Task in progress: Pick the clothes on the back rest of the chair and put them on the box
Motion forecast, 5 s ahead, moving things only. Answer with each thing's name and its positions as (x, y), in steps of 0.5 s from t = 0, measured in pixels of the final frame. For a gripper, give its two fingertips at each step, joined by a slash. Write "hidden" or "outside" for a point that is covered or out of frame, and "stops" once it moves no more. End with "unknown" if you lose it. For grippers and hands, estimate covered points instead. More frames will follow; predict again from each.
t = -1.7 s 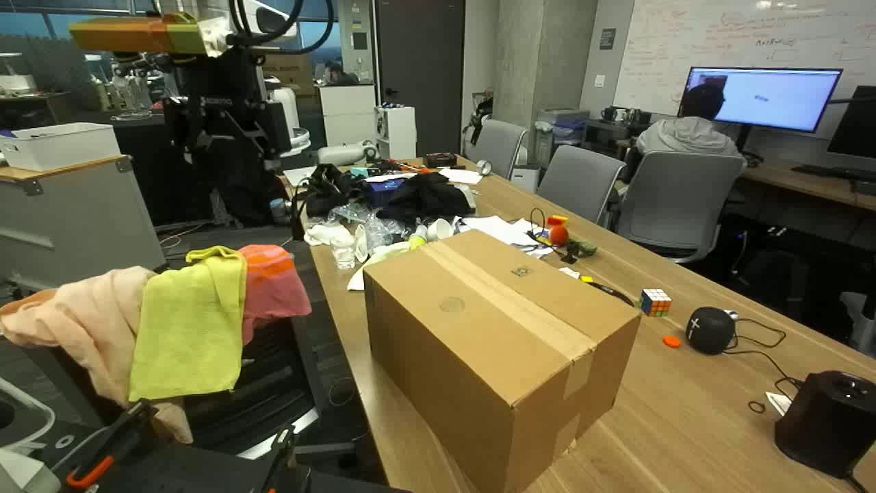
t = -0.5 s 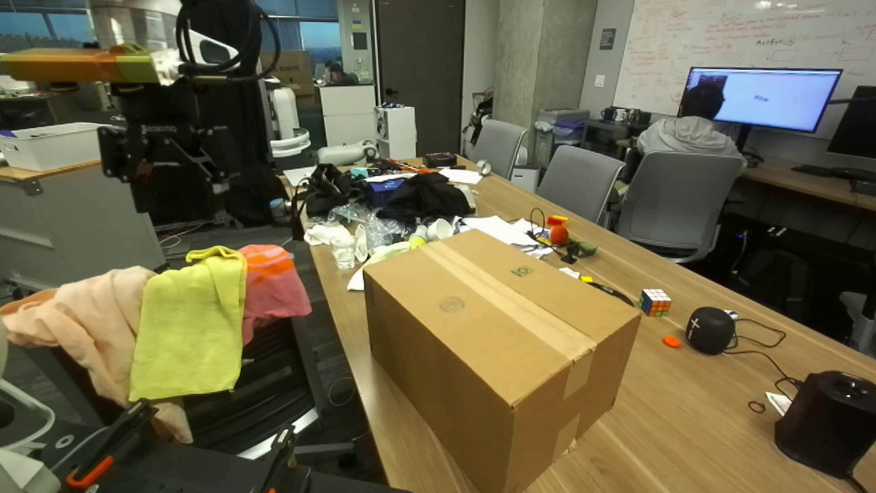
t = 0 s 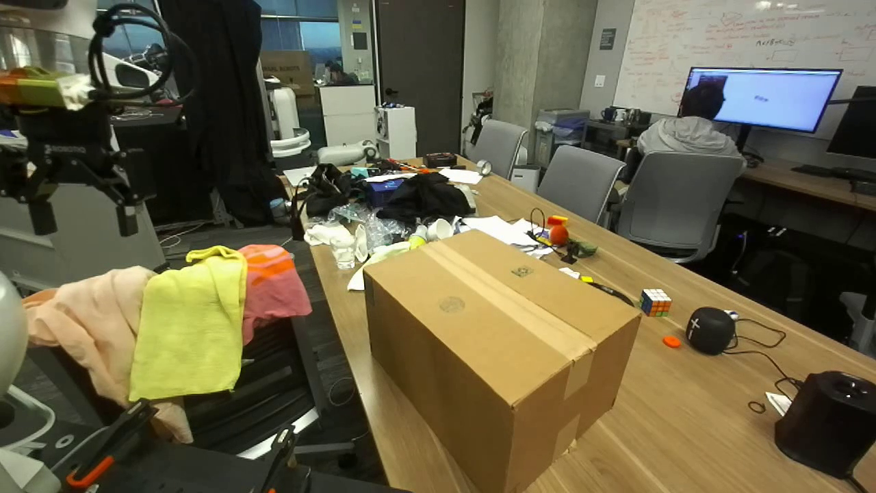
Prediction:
peach cloth: (96, 336) (96, 336) (96, 336) (96, 336) (96, 336) (95, 335) (94, 335) (93, 335) (89, 326) (92, 280) (163, 192)
gripper: (134, 233)/(58, 233) (77, 254)/outside (72, 267)/outside (53, 283)/outside (42, 287)/outside (73, 294)/(4, 315) (94, 296)/(42, 315) (82, 295)/(67, 301) (60, 258)/(57, 259) (85, 173)/(82, 173) (145, 68)/(142, 68)

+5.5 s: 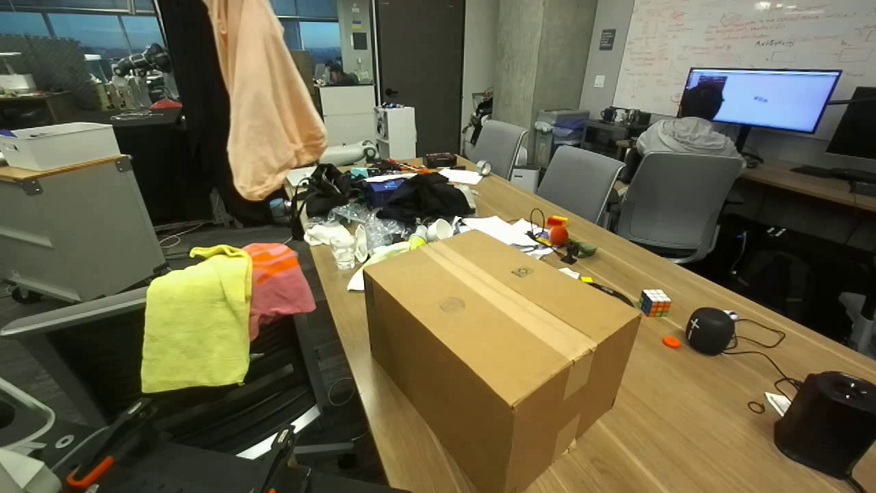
peach cloth: (267, 96) (398, 87) (477, 113) (529, 158) (551, 199) (543, 243) (536, 288) (532, 305) stops
gripper: outside outside outside (545, 30)/(544, 31) (562, 50)/(553, 54) (495, 86)/(469, 98) (348, 133)/(317, 146) (223, 185)/(180, 197) (131, 228)/(69, 239) (105, 260)/(35, 273) (138, 260)/(77, 275)

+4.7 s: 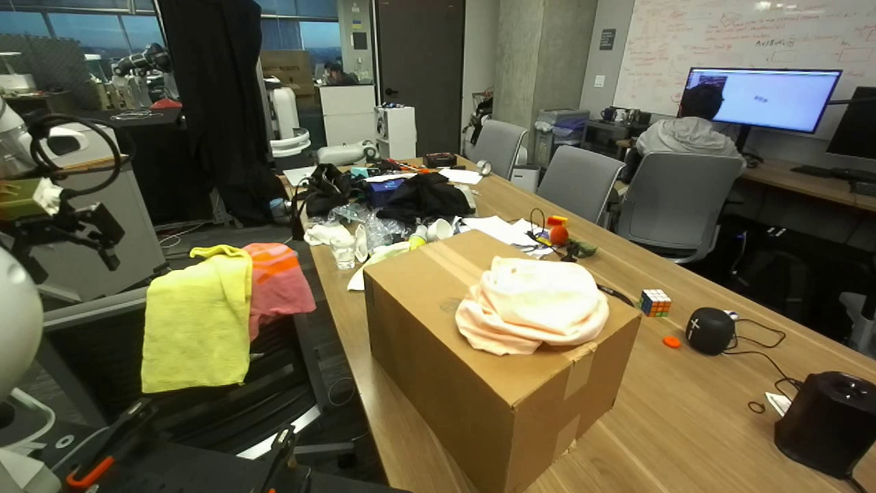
yellow cloth: (197, 320) (197, 320) (197, 320) (205, 318) (216, 312) (196, 307) (183, 251) (231, 179) (291, 140) (358, 119) (426, 97)
pink cloth with orange stripes: (275, 285) (275, 285) (275, 285) (280, 282) (287, 277) (274, 280) (255, 262) (278, 212) (331, 192) (398, 186) (465, 179)
gripper: (113, 265)/(45, 278) (167, 252)/(112, 270) (198, 256)/(149, 275) (212, 271)/(166, 289) (218, 275)/(195, 284) (209, 271)/(209, 271) (215, 207)/(215, 207) (256, 128)/(256, 128) (290, 87)/(290, 87) (351, 60)/(351, 60) (449, 50)/(449, 50)

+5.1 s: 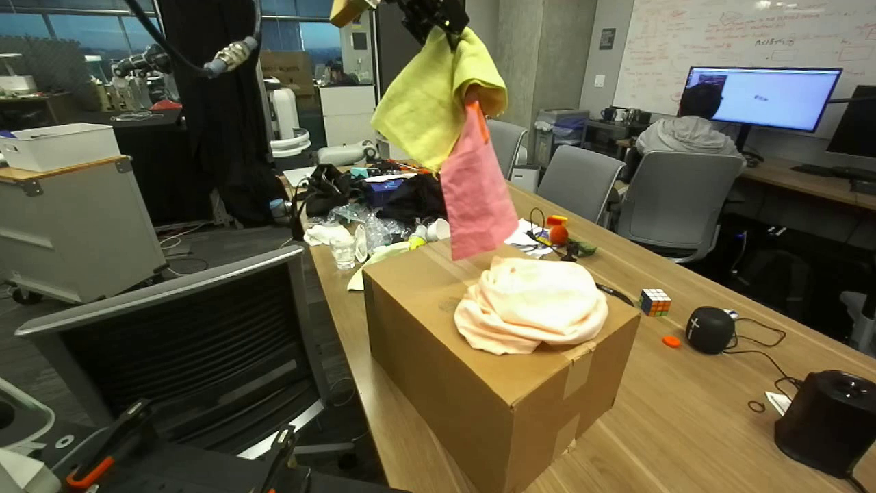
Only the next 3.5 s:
yellow cloth: (435, 97) (491, 104) (508, 145) (517, 273) stops
pink cloth with orange stripes: (475, 179) (515, 196) (532, 223) (543, 304) stops
gripper: (460, 49)/(460, 49) (522, 55)/(522, 55) (536, 64)/(528, 67) (535, 62)/(510, 75) (455, 100)/(422, 111) (403, 125)/(359, 132) (397, 126)/(342, 125) (387, 141)/(326, 136)

